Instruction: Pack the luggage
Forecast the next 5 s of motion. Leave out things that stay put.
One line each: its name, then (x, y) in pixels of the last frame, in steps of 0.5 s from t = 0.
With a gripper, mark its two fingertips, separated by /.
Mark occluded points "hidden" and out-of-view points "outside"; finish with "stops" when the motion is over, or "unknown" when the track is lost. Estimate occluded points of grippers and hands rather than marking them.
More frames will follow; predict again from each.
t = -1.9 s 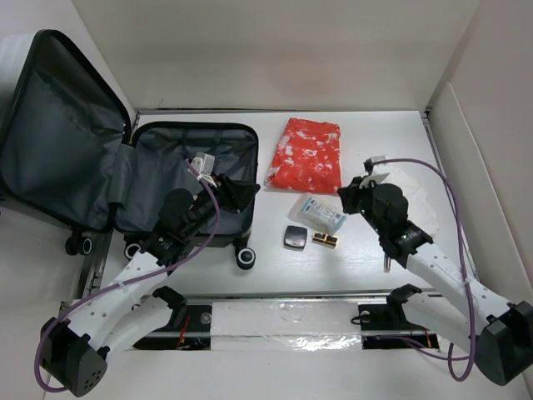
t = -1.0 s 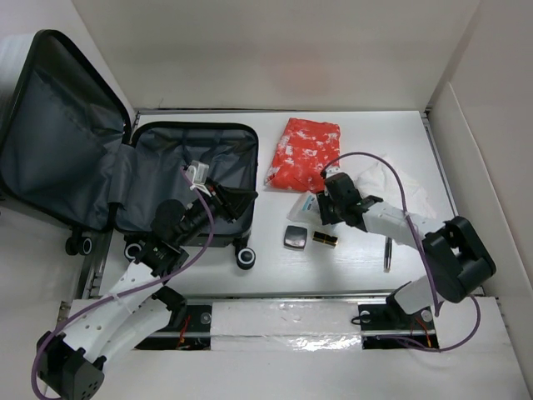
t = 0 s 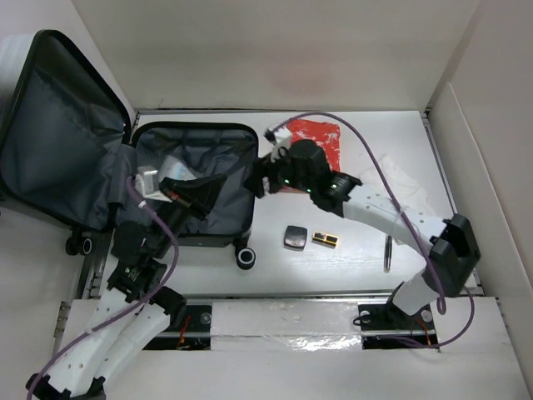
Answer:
clear packet with blue label: (177, 171) (153, 170) (147, 169) stops
robot's left gripper: (225, 173)/(227, 174) (295, 210)/(302, 214) (321, 215)/(340, 236) (322, 224)/(336, 252) (326, 230)/(330, 239) (319, 196)/(325, 202) (199, 171)/(225, 162) (246, 176)/(248, 176) (243, 181)/(256, 184) (244, 186)/(257, 190) (241, 184)/(254, 188)
robot's right gripper: (246, 180)/(262, 170) (367, 185)/(375, 187) (381, 182)/(397, 185) (377, 185)/(394, 188) (375, 186)/(391, 188) (375, 187)/(390, 189) (370, 187)/(388, 189) (320, 214)/(326, 212) (291, 237)/(314, 228) (277, 233)/(299, 225) (281, 236)/(305, 227)

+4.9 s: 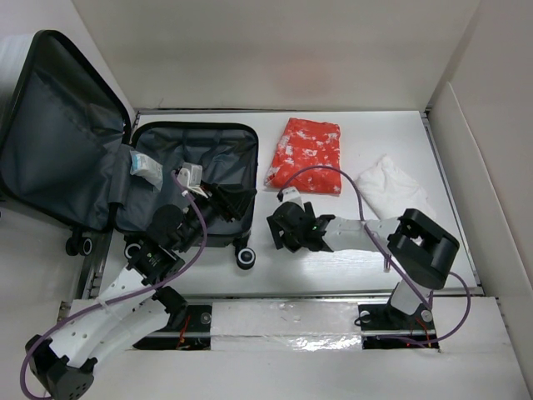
slim black cosmetic pen: (387, 253) (387, 253) (387, 253) (387, 253) (387, 253) (387, 253) hidden hidden hidden hidden (205, 188)
robot's left gripper: (242, 184)/(255, 189) (239, 183)/(251, 187) (220, 182)/(232, 183) (218, 182)/(224, 184) (328, 214)/(330, 216) (377, 235)/(390, 245) (384, 246)/(399, 258) (386, 250)/(393, 256) (334, 239)/(338, 242) (214, 166)/(218, 164) (199, 169)/(212, 161)
robot's right gripper: (280, 236)/(304, 227) (285, 237)/(304, 229) (257, 200)/(277, 190) (263, 177)/(273, 173) (401, 188)/(401, 188) (434, 145)/(447, 144) (416, 164)/(430, 161) (414, 170)/(427, 166) (404, 171)/(416, 168) (380, 180)/(390, 177) (382, 181)/(384, 181)

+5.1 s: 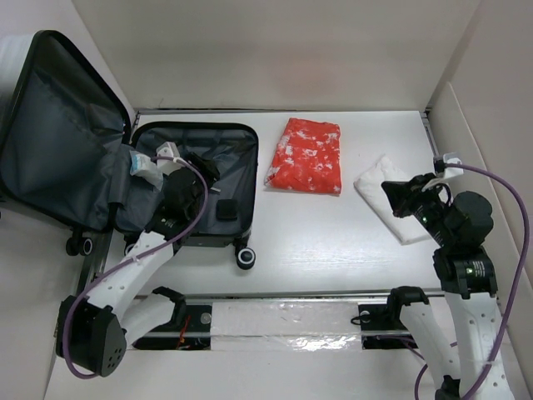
white folded cloth: (397, 199) (397, 199) (397, 199) (397, 199) (393, 203) (389, 212) (387, 215) (387, 215) (387, 217) (351, 164) (258, 147)
robot's left gripper: (200, 168)/(213, 161) (302, 177)/(304, 177) (332, 194)/(334, 195) (337, 207)/(339, 208) (337, 211)/(345, 214) (348, 205)/(360, 209) (345, 199)/(365, 203) (347, 194)/(362, 196) (354, 197)/(357, 197) (356, 147)/(360, 148) (220, 117)/(223, 116)
robot's right gripper: (383, 181)/(383, 181) (386, 180)/(386, 180) (406, 187)/(406, 187) (398, 211)/(398, 211) (391, 214)/(391, 214) (380, 223)/(380, 223) (381, 209)/(392, 212) (377, 209)/(387, 210) (388, 188)/(398, 187) (392, 185)/(402, 184) (387, 182)/(397, 181)

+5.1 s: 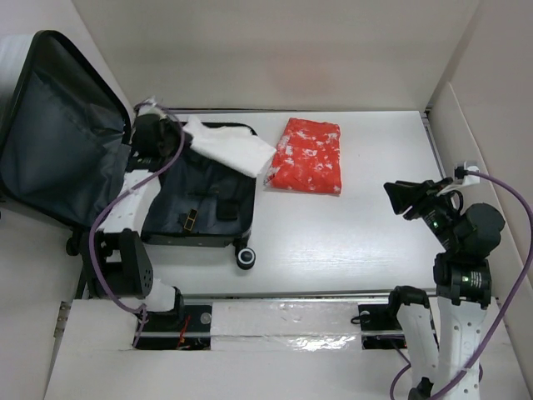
red and white folded garment: (306, 157) (306, 157) (306, 157) (308, 158) (346, 185) (346, 197) (349, 196) (347, 194) (268, 166) (196, 164) (185, 182)
white folded cloth: (229, 148) (187, 183) stops
robot's left gripper: (190, 137)/(192, 135) (141, 181)/(150, 169) (148, 161)/(152, 156) (249, 153)/(252, 153) (294, 192)/(311, 191) (286, 206)/(312, 203) (297, 197)/(318, 192) (305, 186)/(309, 185) (231, 124)/(235, 122) (149, 175)/(152, 172) (127, 183)/(148, 162)
robot's right gripper: (386, 182)/(395, 181) (365, 187)/(371, 187) (340, 174)/(357, 180) (334, 161)/(334, 161) (360, 199)/(361, 199) (363, 192)/(378, 202) (353, 199)/(370, 206) (353, 191)/(371, 193) (353, 193)/(371, 194) (350, 199)/(368, 199) (349, 200)/(367, 199)

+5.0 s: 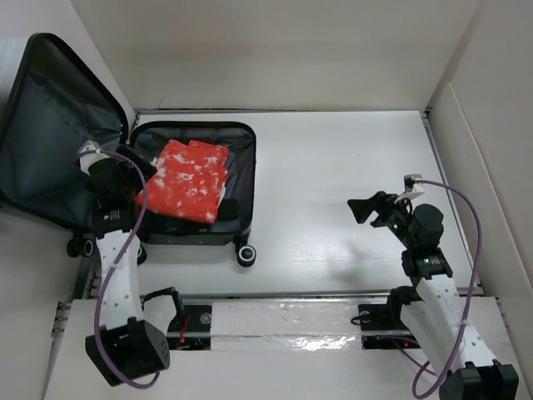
small suitcase with astronaut print: (123, 157) (123, 157) (123, 157) (123, 157) (123, 154) (157, 157) (190, 171) (190, 171) (192, 171) (196, 171) (223, 172)
robot's left gripper: (127, 183)/(148, 162) (97, 201)/(99, 198) (62, 244)/(73, 216) (46, 226)/(54, 205) (43, 213)/(44, 210) (117, 186)/(120, 184) (231, 198)/(254, 205) (159, 137)/(163, 135) (93, 146)/(95, 144) (103, 176)/(105, 174) (147, 186)/(149, 185)
robot's right gripper: (349, 200)/(367, 199) (354, 203)/(354, 203) (348, 207)/(348, 207) (347, 209)/(347, 209) (347, 209)/(347, 209) (346, 211)/(346, 211) (345, 209)/(346, 209) (339, 211)/(339, 211) (339, 209)/(339, 209) (339, 209)/(339, 209) (347, 204)/(347, 204)

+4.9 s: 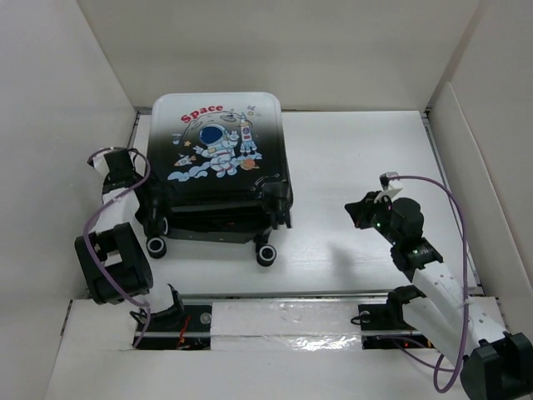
small suitcase with astronaut print: (217, 171) (259, 176) (262, 177) (264, 168) (263, 175) (263, 175) (263, 175) (263, 175) (263, 177) (280, 174) (292, 176)
robot's left gripper: (138, 187)/(140, 185) (183, 202)/(185, 200) (186, 205)/(188, 204) (241, 242)/(243, 242) (263, 248)/(272, 249) (237, 223)/(240, 223) (205, 129)/(208, 127) (161, 144)/(163, 141) (191, 163)/(192, 161) (217, 201)/(219, 199) (246, 225)/(249, 224)
robot's right gripper: (345, 204)/(345, 204) (364, 186)/(376, 188) (321, 142)/(332, 143) (302, 108)/(316, 107) (300, 94)/(318, 90) (342, 142)/(342, 142) (348, 174)/(348, 174) (348, 180)/(348, 180) (335, 181)/(335, 181) (328, 135)/(328, 135) (312, 100)/(328, 97)

